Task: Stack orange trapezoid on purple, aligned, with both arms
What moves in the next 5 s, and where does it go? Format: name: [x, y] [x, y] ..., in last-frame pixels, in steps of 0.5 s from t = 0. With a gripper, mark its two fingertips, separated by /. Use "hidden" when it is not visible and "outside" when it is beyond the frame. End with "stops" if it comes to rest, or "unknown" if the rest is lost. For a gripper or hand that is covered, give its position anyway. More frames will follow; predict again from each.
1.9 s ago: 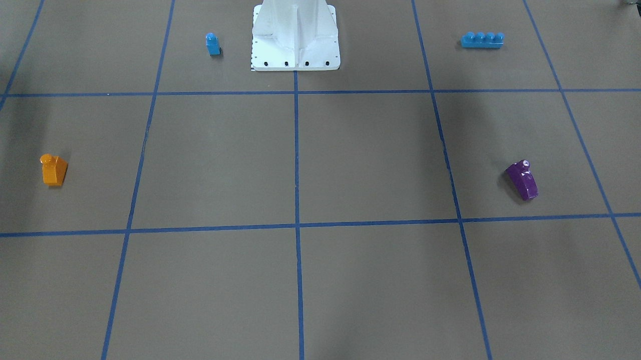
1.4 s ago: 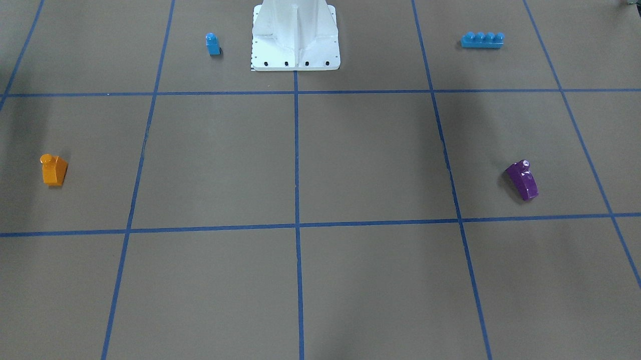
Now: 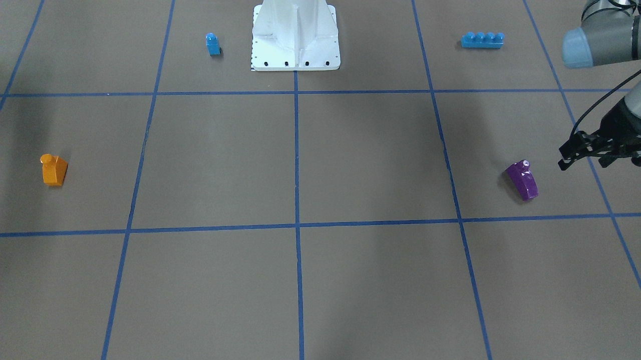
purple trapezoid block: [522, 180] [522, 180] [522, 180] [522, 180] [522, 180] [522, 180] [518, 179] [489, 177] [436, 176] [382, 174] [349, 176]
robot's left gripper: [600, 165]/[562, 168] [566, 175]/[533, 181] [551, 177]/[519, 185] [545, 177]/[513, 184] [541, 175]/[510, 182] [535, 176]/[511, 182] [527, 177]/[511, 180] [513, 173]/[501, 175] [453, 181]/[439, 182] [356, 166]/[341, 165] [312, 172]/[299, 171]

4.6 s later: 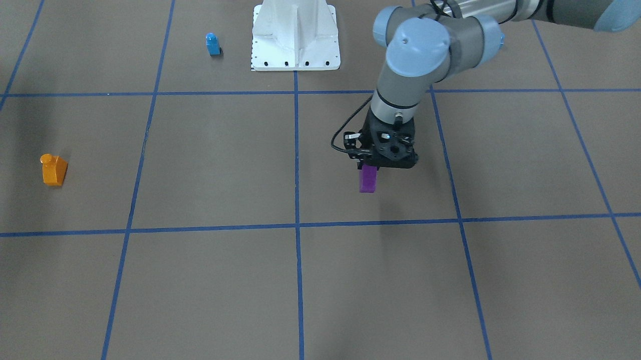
purple trapezoid block: [369, 174] [342, 176] [316, 178] [296, 180] stops
orange trapezoid block: [53, 171] [53, 171] [53, 171] [53, 171] [53, 171] [53, 171] [53, 171] [53, 171] [55, 171] [76, 175] [97, 178]
robot's left gripper: [341, 166]/[326, 164] [307, 175]/[294, 175] [305, 179]/[287, 178] [313, 181]/[277, 180] [341, 180]/[299, 179] [384, 167]/[340, 166] [392, 167]/[349, 166] [396, 168]/[353, 167] [396, 169]/[353, 167] [397, 169]/[354, 168] [409, 165]/[366, 164]
robot's right gripper: outside outside outside outside outside [51, 161]/[14, 159] [67, 165]/[31, 164] [77, 171]/[42, 171] [72, 171]/[42, 170] [66, 172]/[53, 171] [79, 174]/[66, 173]

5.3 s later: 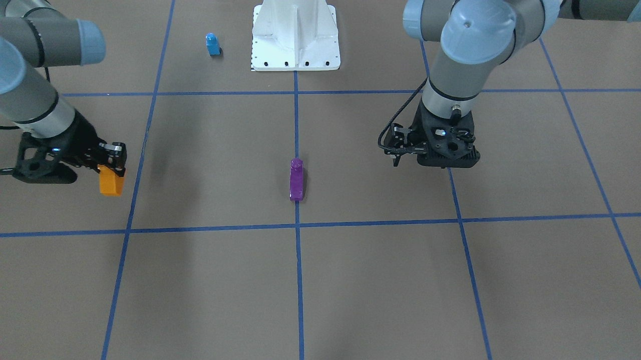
orange trapezoid block: [110, 180] [245, 173] [294, 170] [309, 169] [303, 169] [297, 169] stops
robot's left gripper: [439, 166]/[397, 164] [523, 174]/[479, 170] [561, 178]/[514, 173] stops
robot's right gripper: [126, 178]/[111, 178] [255, 169]/[240, 168] [322, 165]/[307, 164] [316, 167]/[302, 165] [307, 168]/[293, 165] [306, 166]/[293, 164] [303, 168]/[290, 166] [303, 167]/[290, 165] [304, 171]/[291, 169] [302, 172]/[289, 170] [312, 173]/[283, 169]

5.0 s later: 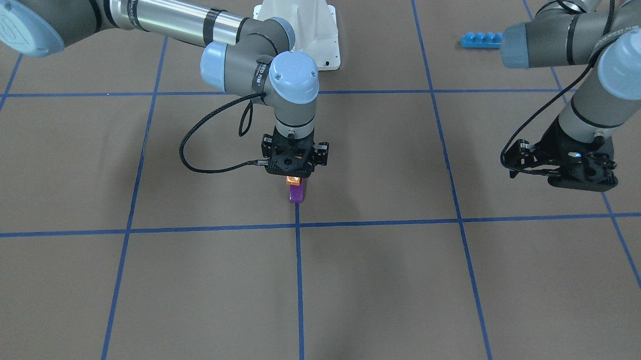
robot's left gripper: [559, 180]/[513, 175] [564, 180]/[517, 175] [620, 173]/[572, 163] outside/[627, 146] outside outside outside outside stops
robot's right gripper: [313, 173]/[282, 169] [301, 175]/[260, 171] [145, 182]/[98, 186] outside outside outside outside outside outside stops

